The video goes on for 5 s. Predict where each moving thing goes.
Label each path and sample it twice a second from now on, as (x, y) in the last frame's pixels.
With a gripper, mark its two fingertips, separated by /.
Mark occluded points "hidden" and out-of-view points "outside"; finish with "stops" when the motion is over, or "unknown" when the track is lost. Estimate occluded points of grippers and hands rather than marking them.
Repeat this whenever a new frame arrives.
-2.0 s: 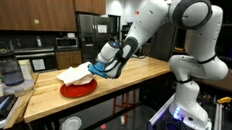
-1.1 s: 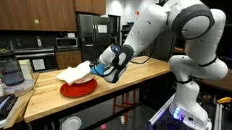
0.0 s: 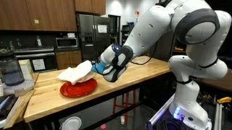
gripper: (94, 69)/(94, 69) (93, 72)/(93, 72) (93, 71)/(92, 71) (94, 69)/(94, 69) (93, 72)/(93, 72) (95, 66)/(95, 66) (96, 66)/(96, 65) (92, 68)/(92, 68) (95, 65)/(95, 65) (95, 68)/(95, 68) (92, 71)/(92, 71)

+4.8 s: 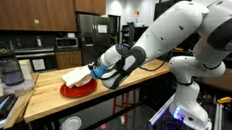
gripper: (92, 72)/(91, 72) (96, 67)/(96, 67) (95, 70)/(95, 70) (93, 72)/(93, 72) (97, 68)/(97, 68) (92, 76)/(92, 76) (96, 69)/(96, 68) (91, 76)/(91, 76) (93, 71)/(92, 71) (95, 70)/(95, 70) (91, 73)/(90, 73)

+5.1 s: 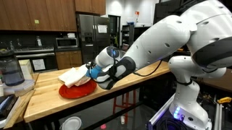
gripper: (91, 72)/(90, 72) (92, 69)/(91, 69) (93, 72)/(87, 70) (96, 73)/(86, 69) (101, 74)/(91, 70) (105, 77)/(96, 73) (106, 80)/(96, 76) (104, 84)/(93, 81) (101, 84)/(90, 81) stops

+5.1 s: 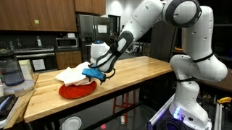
red plate: (78, 88) (78, 88) (77, 87) (76, 86) (75, 84) stops
gripper: (101, 84)/(91, 82) (100, 85)/(90, 82) (97, 86)/(89, 83) (95, 85)/(90, 83) (93, 83)/(91, 82) (92, 81)/(92, 81) (92, 80)/(92, 80) (93, 81)/(87, 79) (95, 78)/(84, 75) (95, 76)/(85, 71) (96, 77)/(87, 72)

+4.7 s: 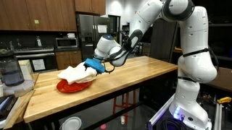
white towel: (78, 74) (78, 74) (77, 74) (77, 74) (76, 75) (74, 74) (72, 73) (72, 76) (71, 74) stops
gripper: (95, 75)/(86, 71) (97, 78)/(88, 73) (94, 78)/(90, 75) (92, 77)/(91, 76) (89, 80)/(88, 80) (88, 76)/(87, 75) (87, 73)/(87, 73) (85, 82)/(85, 82) (86, 75)/(85, 75) (87, 72)/(87, 72) (87, 78)/(86, 78)

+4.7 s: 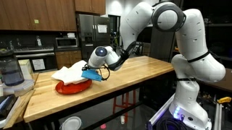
gripper: (88, 75)/(87, 75) (87, 78)/(86, 78) (87, 71)/(86, 71) (87, 78)/(87, 77) (86, 76)/(86, 76) (87, 71)/(86, 71) (87, 80)/(86, 80) (87, 78)/(86, 77) (87, 71)/(86, 70) (88, 79)/(87, 79) (87, 69)/(86, 69)

